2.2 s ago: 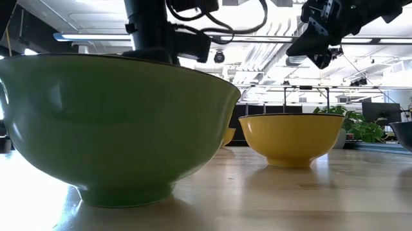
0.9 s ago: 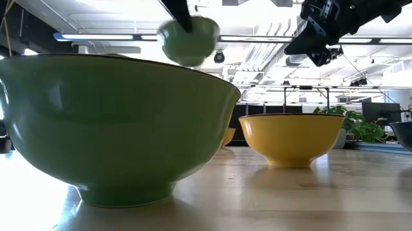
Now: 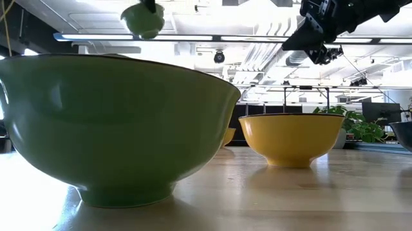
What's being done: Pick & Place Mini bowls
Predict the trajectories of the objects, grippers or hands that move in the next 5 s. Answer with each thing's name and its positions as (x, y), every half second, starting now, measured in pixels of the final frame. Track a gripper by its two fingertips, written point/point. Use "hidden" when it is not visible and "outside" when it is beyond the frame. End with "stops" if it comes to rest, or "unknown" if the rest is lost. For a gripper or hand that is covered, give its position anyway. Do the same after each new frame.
green mini bowl: (143, 21) (110, 48) (113, 52) (119, 55) (116, 63) stops
yellow mini bowl: (292, 139) (292, 139) (292, 139) (292, 139) (292, 139) (292, 139) (292, 139) (292, 139) (292, 139) (292, 139) (268, 105)
robot's left gripper: (153, 15)/(153, 15) (119, 47)/(119, 47) (126, 46)/(126, 46) (130, 52)/(130, 52) (125, 59)/(125, 59) (129, 48)/(133, 47) (163, 17)/(163, 17) (164, 17)/(164, 17) (140, 14)/(140, 14) (121, 15)/(121, 15) (127, 16)/(127, 16)
robot's right gripper: (282, 47)/(282, 48) (279, 44)/(279, 45) (277, 43)/(277, 43) (277, 43)/(277, 43) (276, 41)/(276, 41) (276, 41)/(276, 41) (276, 41)/(276, 41) (287, 48)/(287, 50) (307, 90)/(312, 101) (295, 124)/(301, 134) (272, 127)/(273, 128)

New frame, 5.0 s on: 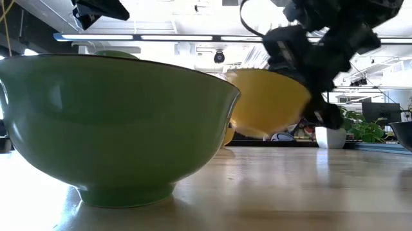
robot's left gripper: (128, 16)/(128, 16) (123, 19)/(123, 19) (116, 14)/(116, 14) (116, 11)/(116, 11) (117, 10)/(117, 10) (129, 29)/(129, 29) (157, 64)/(157, 60) (153, 109)/(151, 110) (153, 129)/(150, 133) (157, 124)/(157, 124) (189, 11)/(189, 11)
robot's right gripper: (269, 123)/(269, 124) (210, 109)/(211, 109) (188, 134)/(190, 135) (190, 134)/(194, 137) (185, 81)/(194, 89) (232, 65)/(232, 67) (279, 63)/(279, 63) (292, 69)/(292, 69) (293, 73)/(293, 73) (292, 77)/(292, 77) (283, 72)/(283, 73)

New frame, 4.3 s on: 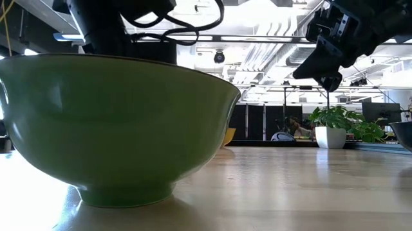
yellow mini bowl: hidden hidden hidden (144, 42) (121, 41) (108, 41) hidden hidden hidden hidden hidden
robot's left gripper: (154, 133)/(152, 135) (179, 50)/(179, 50) (169, 15)/(169, 15) (128, 40)/(128, 40) (135, 25)/(135, 25) (114, 49)/(114, 49) (116, 67)/(117, 67) (117, 68)/(119, 68) (116, 67)/(119, 67) (121, 52)/(127, 51) (159, 12)/(160, 12)
robot's right gripper: (294, 75)/(294, 76) (285, 73)/(285, 73) (280, 71)/(280, 71) (280, 71)/(280, 71) (278, 71)/(278, 71) stops

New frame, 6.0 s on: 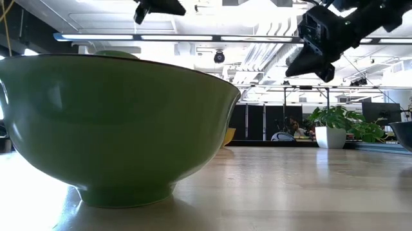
black mini bowl: (409, 139) (409, 139) (409, 139) (409, 139) (409, 139) (409, 139) (407, 139) (401, 140) (356, 109) (301, 73) (259, 96)
robot's left gripper: (185, 12)/(185, 12) (166, 14)/(166, 14) (164, 16)/(164, 16) (164, 16)/(164, 16) (165, 16)/(165, 16) stops
robot's right gripper: (285, 74)/(285, 74) (337, 82)/(337, 87) (391, 89)/(384, 98) (397, 97)/(385, 108) (409, 118)/(396, 127) outside/(402, 145) (410, 143)/(406, 145) (410, 141)/(410, 142) (369, 118)/(369, 118) (304, 92)/(305, 92) (272, 110)/(272, 111)

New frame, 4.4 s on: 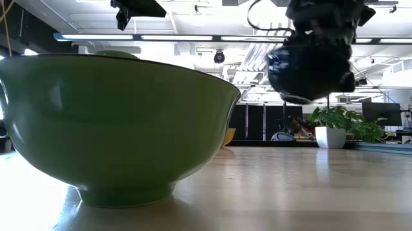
black mini bowl: (308, 74) (265, 92) (245, 104) (225, 118) (220, 127) (220, 132) (221, 135) stops
robot's left gripper: (166, 13)/(166, 13) (166, 13)/(166, 13) (166, 12)/(166, 12) (166, 11)/(166, 11) (166, 10)/(166, 10) (167, 6)/(167, 6) (167, 7)/(167, 7) (167, 7)/(167, 7) (171, 14)/(171, 14) (180, 21)/(180, 21) (184, 71)/(189, 68)
robot's right gripper: (311, 94)/(311, 94) (273, 106)/(274, 107) (259, 118)/(260, 119) (237, 122)/(238, 123) (237, 127)/(238, 128) (241, 130)/(243, 131) (241, 130)/(247, 133) (237, 126)/(244, 131) (230, 95)/(242, 105) (266, 67)/(266, 68) (293, 78)/(293, 79)

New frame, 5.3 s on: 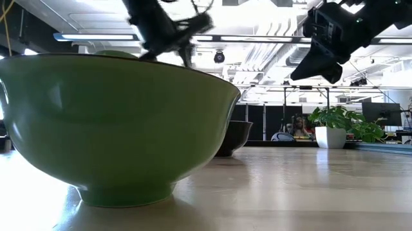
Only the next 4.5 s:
black mini bowl: (223, 138) (223, 138) (229, 138) (234, 92) (213, 54) (175, 41) (161, 56) (157, 65) (156, 67) (155, 69)
robot's left gripper: (180, 93)/(194, 85) (179, 126)/(198, 119) (193, 133)/(197, 132) (204, 106)/(204, 106) (196, 34)/(197, 34) (159, 40)/(160, 40) (144, 56)/(145, 56) (138, 63)/(139, 63) (142, 64)/(142, 64) (143, 66)/(143, 66)

